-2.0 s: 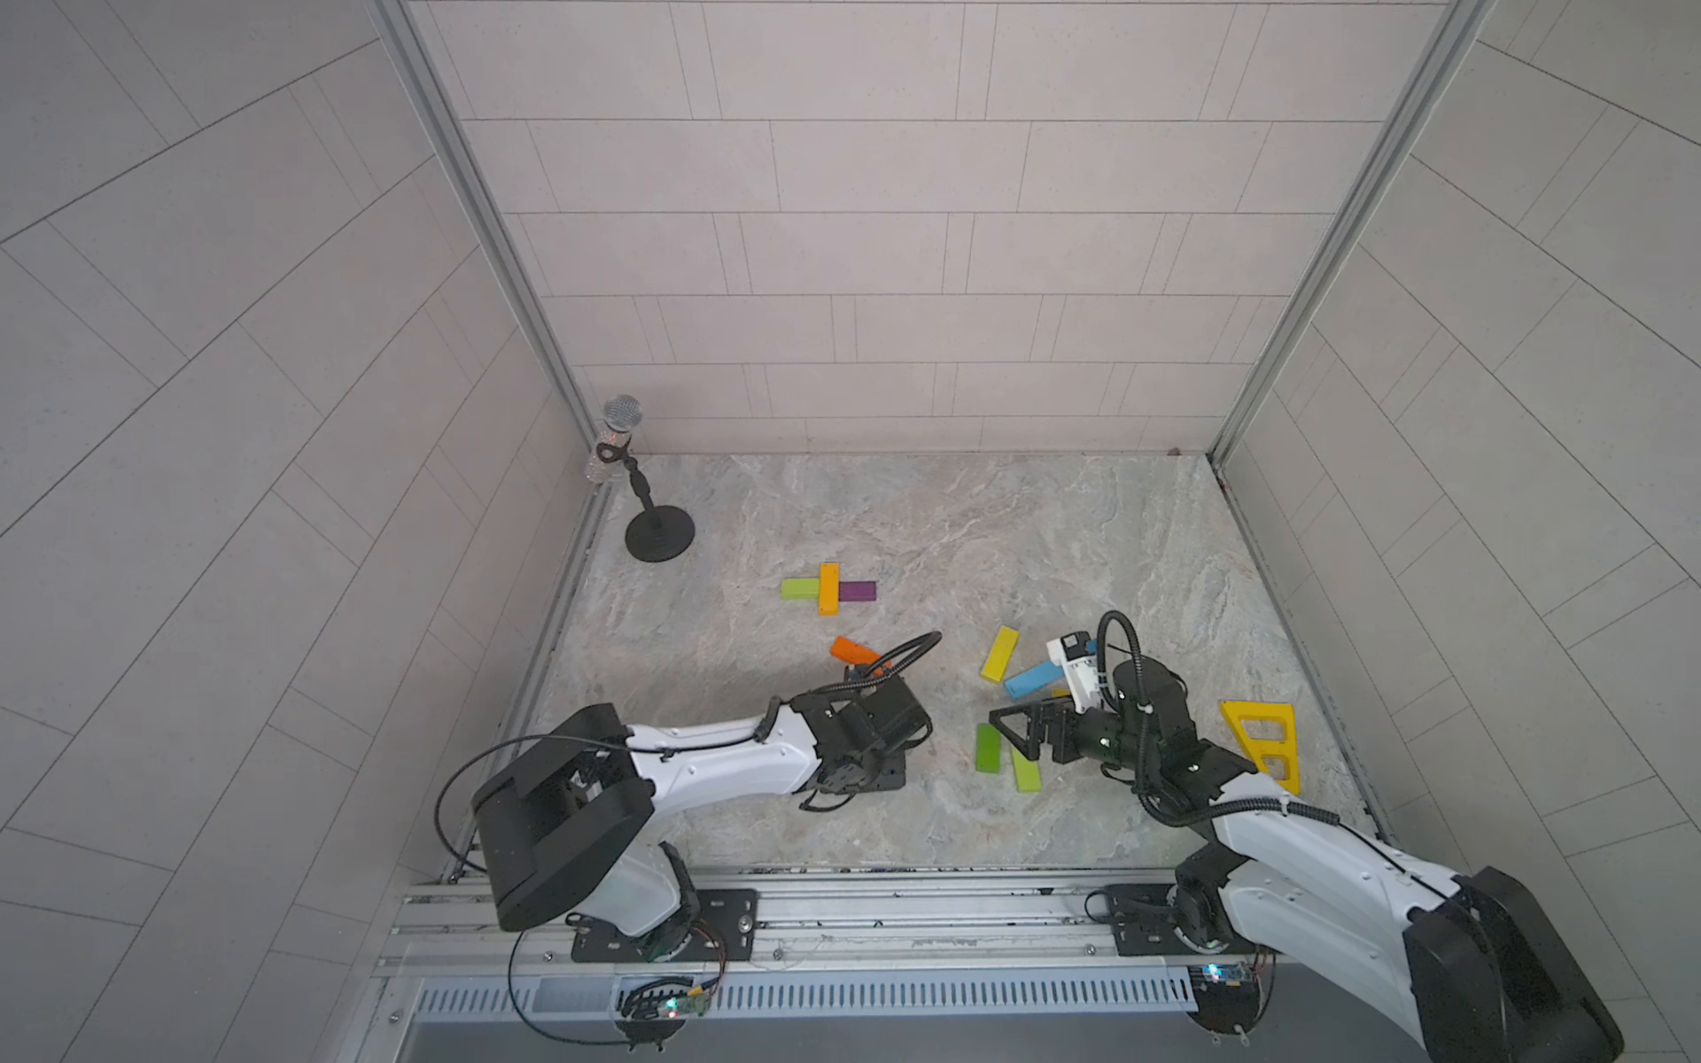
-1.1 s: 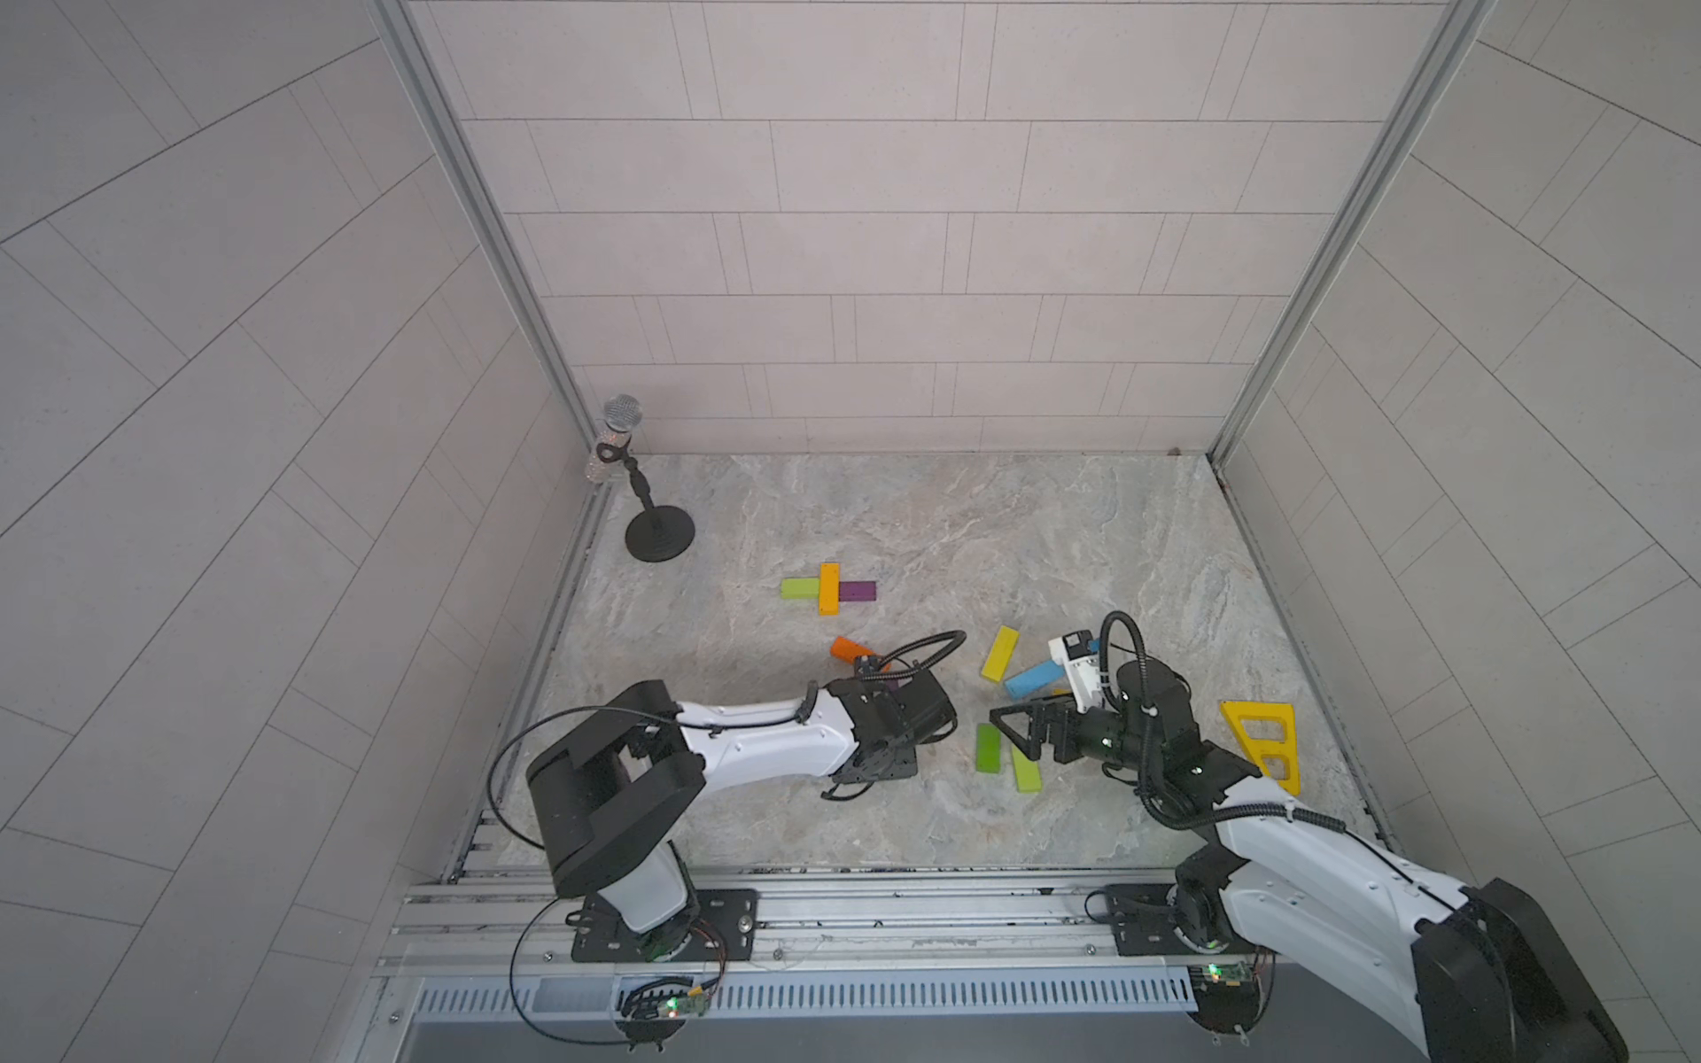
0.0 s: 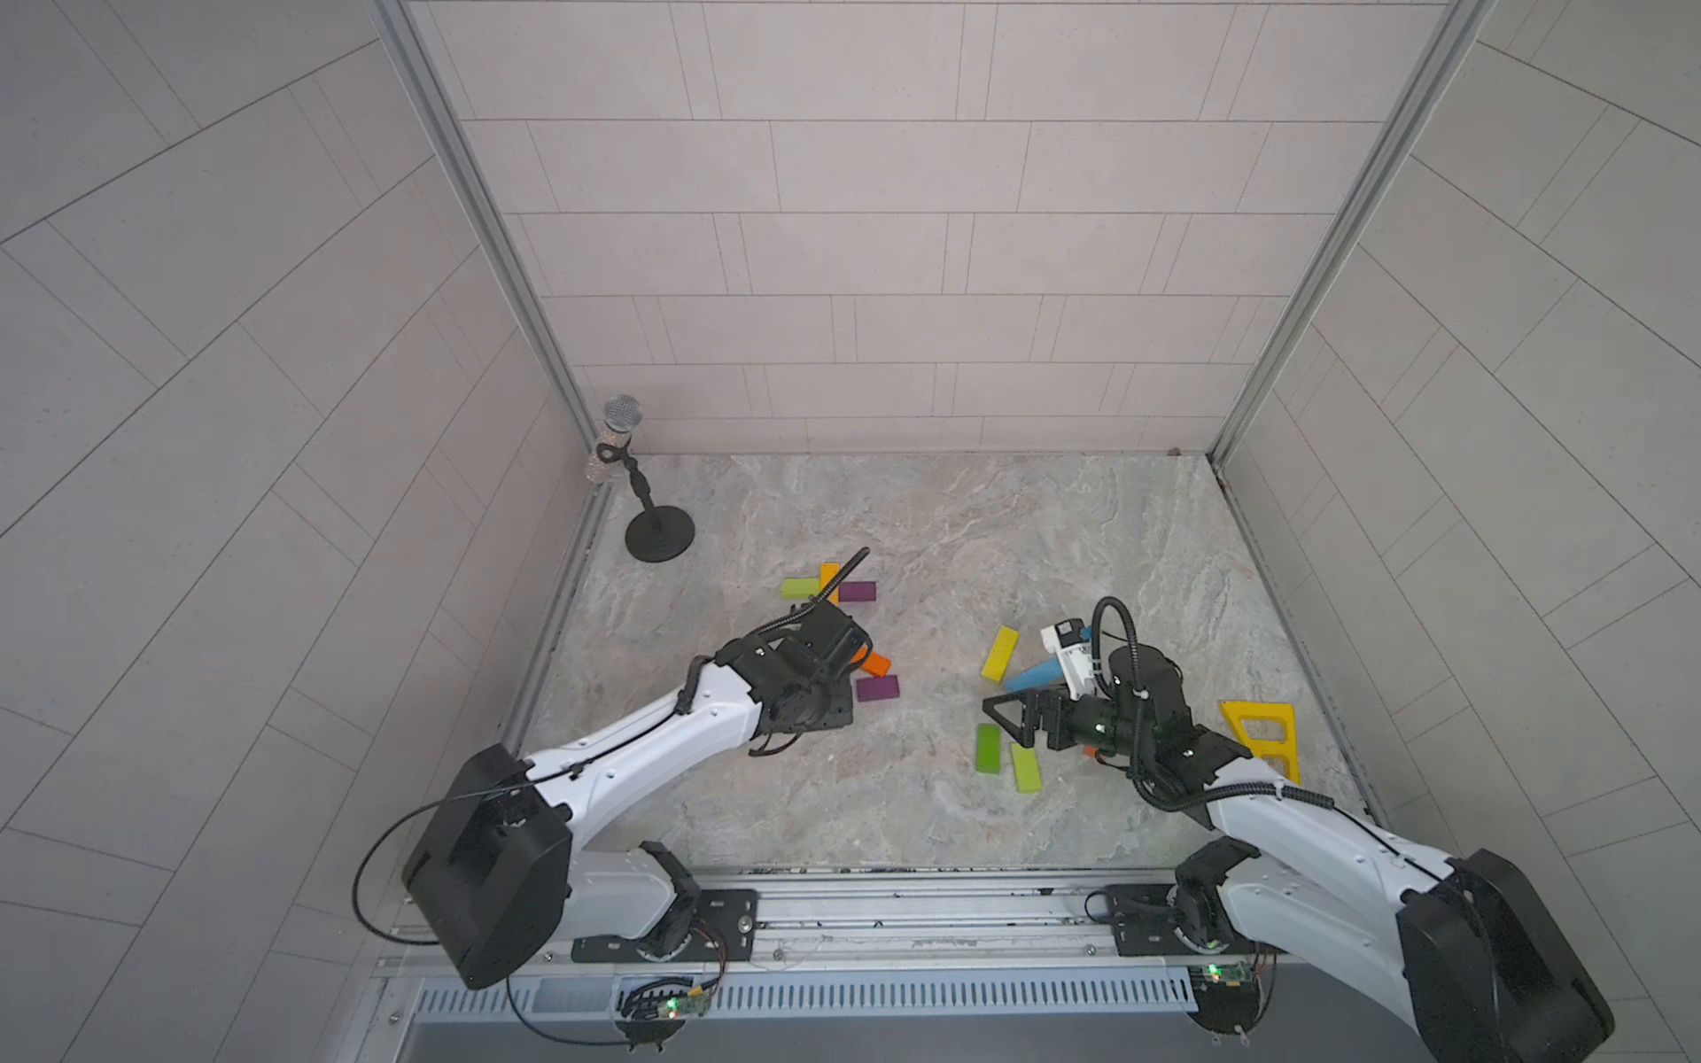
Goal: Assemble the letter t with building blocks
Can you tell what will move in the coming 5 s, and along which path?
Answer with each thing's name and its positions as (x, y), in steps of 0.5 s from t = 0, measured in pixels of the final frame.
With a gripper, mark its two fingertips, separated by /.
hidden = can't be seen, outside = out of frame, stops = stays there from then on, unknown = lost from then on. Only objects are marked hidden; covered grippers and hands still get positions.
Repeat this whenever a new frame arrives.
orange block: (861, 656) (861, 656) (862, 656) (880, 661) (904, 667) stops
left gripper: (811, 702)/(835, 702) (800, 662)/(823, 662) (807, 647)/(831, 647) (828, 644)/(852, 645) (839, 647)/(863, 649) (820, 644)/(844, 644) stops
right gripper: (981, 704)/(991, 696) (956, 663)/(966, 655) stops

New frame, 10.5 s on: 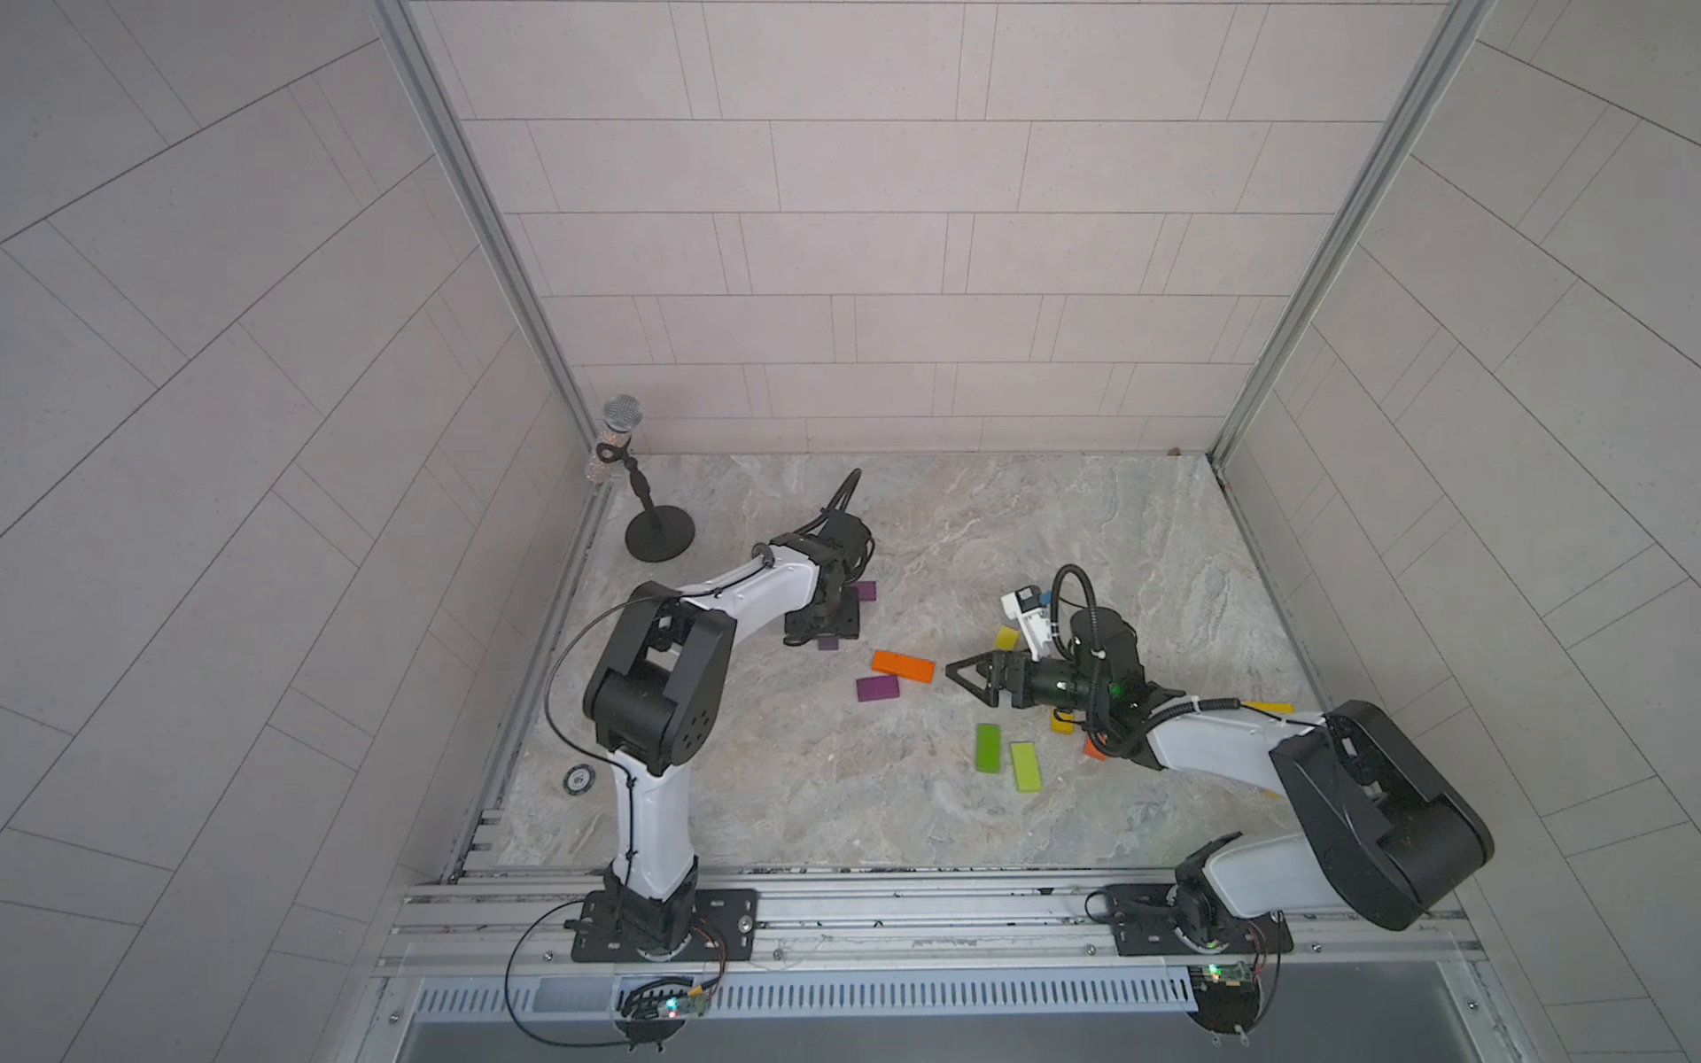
left gripper: (805, 632)/(848, 632) (839, 662)/(874, 663) (860, 726)/(878, 696) (876, 716)/(888, 683) (871, 707)/(873, 673) (872, 703)/(868, 670) (874, 702)/(871, 673) (878, 700)/(874, 675) (884, 699)/(878, 675) (879, 700)/(876, 677) (838, 701)/(855, 685)

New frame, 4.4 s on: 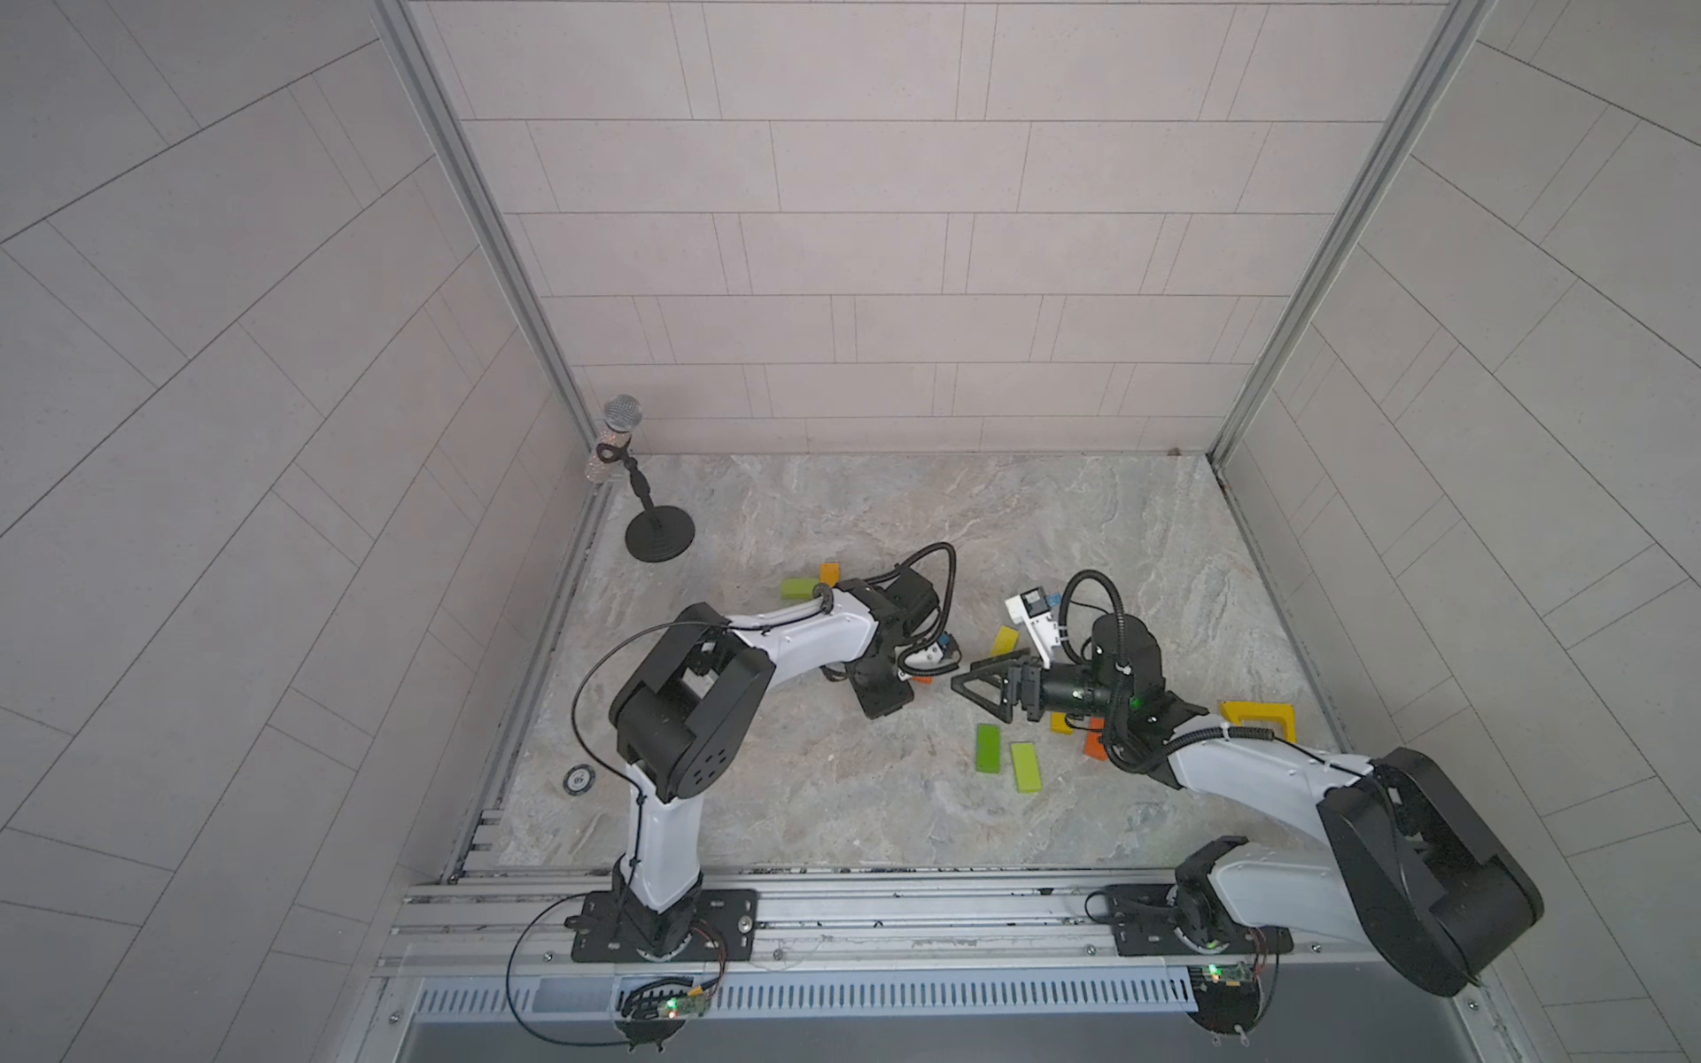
left gripper: (888, 699)/(880, 675) (843, 704)/(858, 686) (818, 689)/(840, 684) (811, 686)/(835, 686) (815, 684)/(839, 684) (816, 678)/(840, 678) (816, 674)/(840, 674) stops

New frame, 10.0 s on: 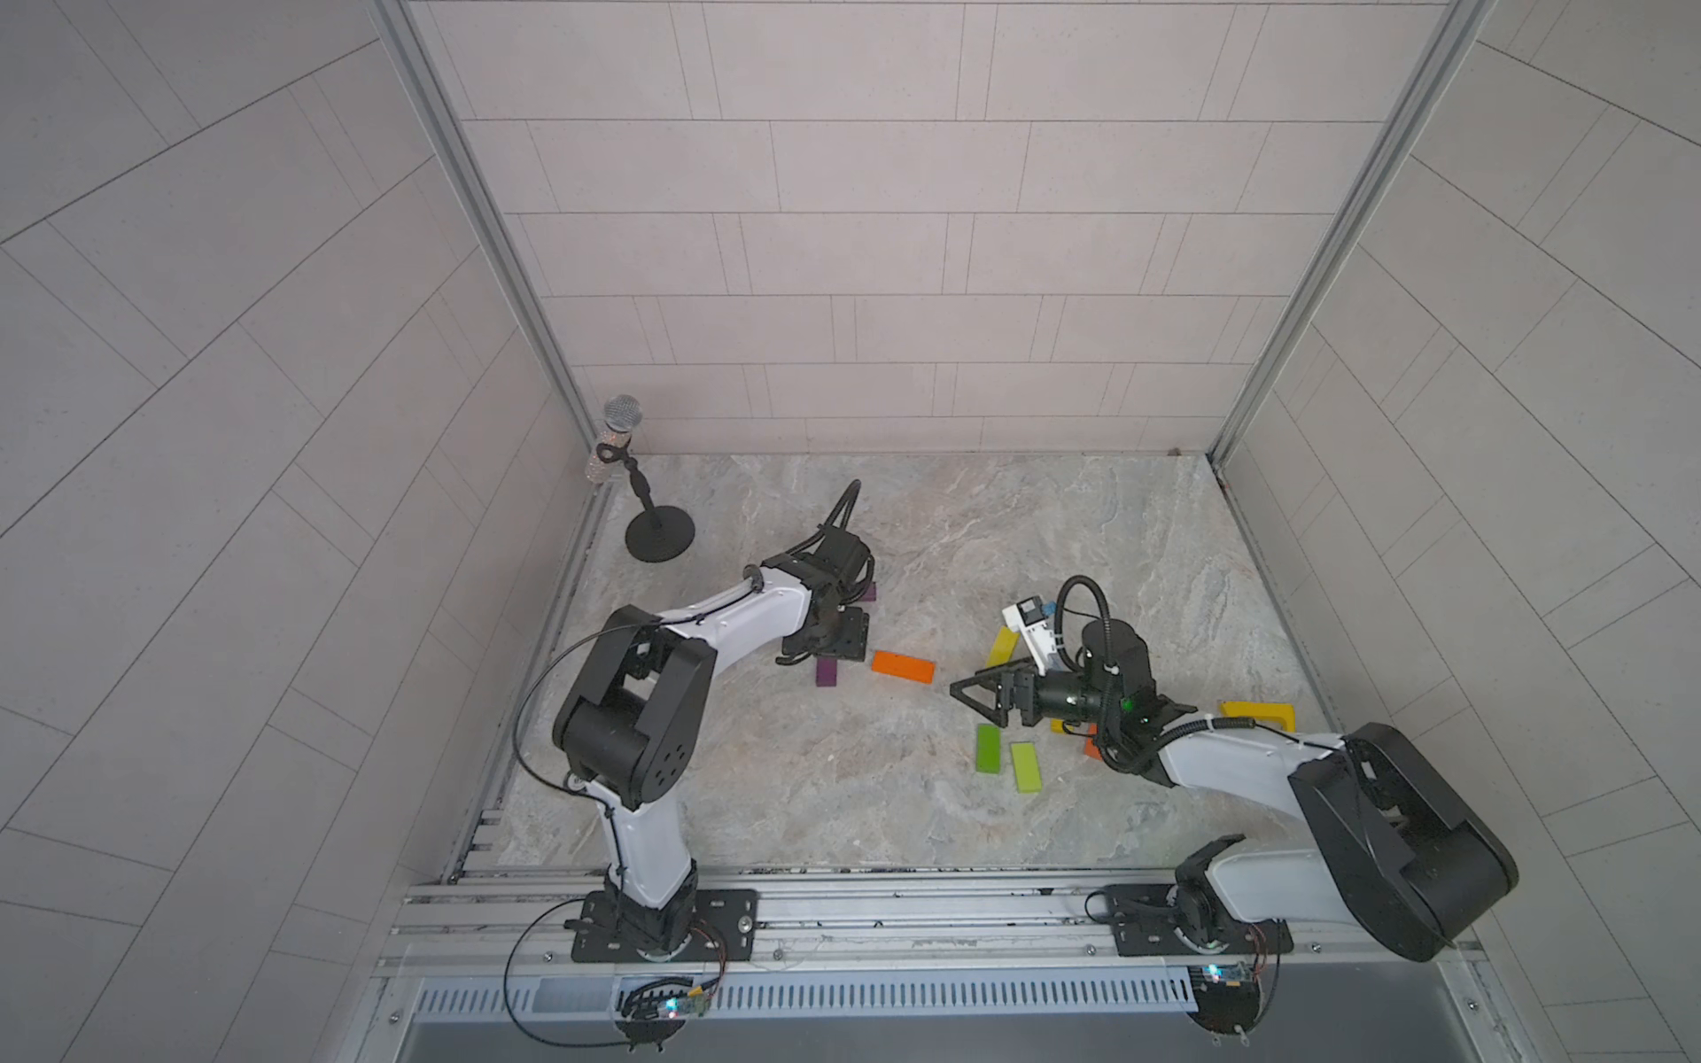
orange block: (904, 667) (904, 667) (904, 667) (904, 667) (904, 667) (904, 667) (904, 667) (904, 672) (892, 695) (876, 678) (873, 682)
left gripper: (805, 651)/(850, 651) (802, 654)/(843, 647) (809, 679)/(833, 655) (787, 670)/(809, 646) (779, 667)/(798, 643) (779, 667)/(797, 643) (779, 667)/(797, 643) (776, 664)/(795, 640) (762, 661)/(783, 632) stops
right gripper: (949, 688)/(960, 680) (926, 701)/(962, 672) (905, 689)/(929, 663) (910, 692)/(924, 658) (908, 687)/(919, 653) (909, 683)/(917, 656) (909, 680)/(914, 656) (912, 686)/(917, 662) (903, 708)/(907, 684) (887, 691)/(890, 668) (884, 693)/(886, 671)

